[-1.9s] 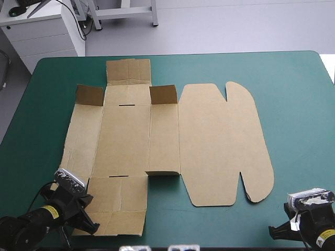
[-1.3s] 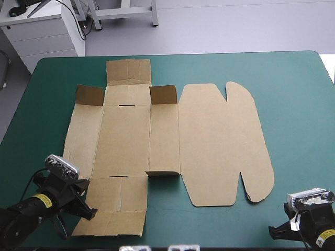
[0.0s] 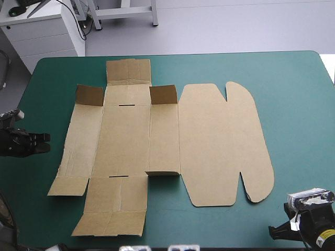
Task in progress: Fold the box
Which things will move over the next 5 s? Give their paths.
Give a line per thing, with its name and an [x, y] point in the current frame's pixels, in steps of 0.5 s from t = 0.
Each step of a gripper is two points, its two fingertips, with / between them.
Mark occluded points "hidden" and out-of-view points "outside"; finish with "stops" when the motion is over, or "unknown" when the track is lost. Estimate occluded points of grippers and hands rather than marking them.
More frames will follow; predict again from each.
brown cardboard box: [161, 145] [161, 145] [161, 145] [161, 145] [163, 145] [163, 146] [163, 146] [164, 146] [169, 146] [172, 144] [169, 130]
left gripper: [50, 137]/[50, 148] [52, 144]/[54, 151] [58, 149]/[61, 152] [67, 150]/[72, 152] [70, 151]/[75, 152] [70, 152]/[75, 153] [69, 154]/[75, 154] [76, 155]/[82, 155] [91, 158]/[95, 157] [95, 154]/[98, 153] [94, 124]/[97, 123]

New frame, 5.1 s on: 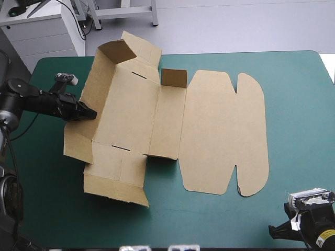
brown cardboard box: [167, 125] [191, 135] [207, 156] [209, 160] [209, 161] [213, 166] [214, 166] [214, 166] [211, 168] stops
left gripper: [94, 116]/[97, 114] [114, 100]/[117, 98] [154, 103]/[155, 105] [170, 101]/[170, 104] [182, 98]/[182, 101] [186, 104]/[186, 107] stops
right gripper: [285, 206]/[289, 204] [285, 206]/[289, 204] [285, 206]/[289, 204] [288, 200]/[292, 198] [292, 192]/[296, 191] [296, 141]/[300, 140] [284, 91]/[288, 91] [275, 88]/[279, 88] [270, 100]/[274, 100] [266, 117]/[268, 118] [263, 132]/[265, 135]

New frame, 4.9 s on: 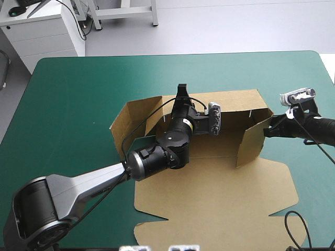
brown cardboard box: [209, 168] [209, 168] [210, 168] [211, 167] [213, 166] [215, 166] [218, 165] [221, 164] [217, 165] [213, 165] [207, 163]
left gripper: [187, 105]/[187, 108] [187, 105]/[187, 108] [187, 105]/[187, 108] [187, 105]/[187, 109] [188, 105]/[188, 109] [194, 108]/[194, 120] [201, 111]/[200, 130] [206, 113]/[206, 139] [191, 97]/[201, 122] [152, 77]/[170, 95] [74, 55]/[90, 61]
right gripper: [263, 131]/[265, 133] [261, 133]/[265, 140] [259, 133]/[264, 144] [257, 126]/[261, 133] [255, 120]/[259, 123] [252, 120]/[255, 122] [249, 119]/[252, 121] [245, 119]/[249, 120] [246, 121]/[249, 121] [246, 120]/[250, 120] [244, 116]/[248, 116]

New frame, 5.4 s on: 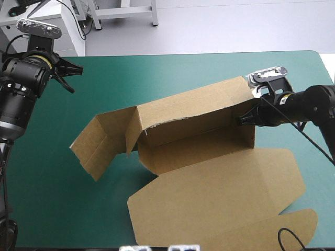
brown cardboard box: [202, 164] [201, 168] [198, 164] [195, 157] [193, 155] [193, 155] [193, 155] [194, 160] [207, 132] [202, 124] [194, 120]
left gripper: [55, 62]/[60, 64] [59, 71]/[63, 73] [63, 75]/[66, 76] [65, 78]/[68, 80] [65, 82]/[69, 83] [65, 85]/[69, 87] [65, 87]/[69, 88] [57, 86]/[60, 88] [33, 88]/[37, 90] [55, 84]/[58, 86] [84, 79]/[85, 81]
right gripper: [239, 117]/[243, 117] [235, 120]/[240, 119] [231, 113]/[235, 112] [225, 108]/[231, 107] [225, 97]/[236, 96] [229, 83]/[246, 83] [223, 100]/[235, 98] [222, 109]/[227, 108] [250, 83]/[254, 82] [252, 75]/[256, 74] [250, 70]/[254, 70]

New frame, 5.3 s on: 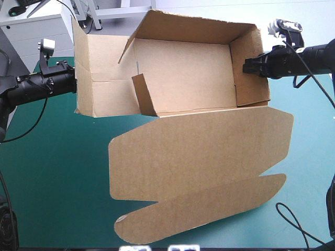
brown cardboard box: [190, 118] [183, 120] [175, 122] [172, 120] [170, 119] [161, 128] [150, 138] [143, 145] [147, 148] [150, 150] [155, 162]
left gripper: [98, 76]/[99, 79] [104, 78]/[105, 81] [110, 81]/[111, 84] [112, 85]/[112, 88] [113, 89]/[113, 92] [102, 96]/[104, 98] [89, 103]/[93, 105] [79, 110]/[85, 111] [83, 116]/[89, 115] [88, 113]/[94, 112] [101, 121]/[106, 121]
right gripper: [249, 68]/[253, 68] [237, 69]/[241, 68] [225, 69]/[229, 69] [221, 68]/[225, 67] [216, 68]/[220, 67] [202, 74]/[206, 73] [187, 81]/[191, 79] [175, 86]/[180, 84] [178, 90]/[182, 89] [184, 95]/[189, 94] [193, 112]/[197, 111]

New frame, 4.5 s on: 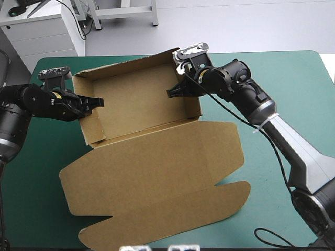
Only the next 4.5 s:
brown cardboard box: [150, 149] [155, 161] [159, 173] [162, 181] [163, 180] [163, 180] [163, 180] [163, 180] [163, 180] [168, 183]
left gripper: [87, 112]/[93, 111] [100, 121]/[105, 120] [113, 129]/[117, 129] [121, 133]/[126, 133] [121, 129]/[128, 130] [122, 124]/[130, 126] [111, 128]/[119, 129] [94, 135]/[101, 137] [77, 144]/[83, 146] [77, 207]/[82, 209]
right gripper: [184, 94]/[188, 93] [193, 111]/[197, 110] [201, 128]/[206, 127] [206, 136]/[212, 136] [204, 131]/[213, 130] [203, 125]/[215, 124] [203, 126]/[214, 125] [203, 131]/[212, 130] [204, 135]/[210, 134] [206, 134]/[210, 133]

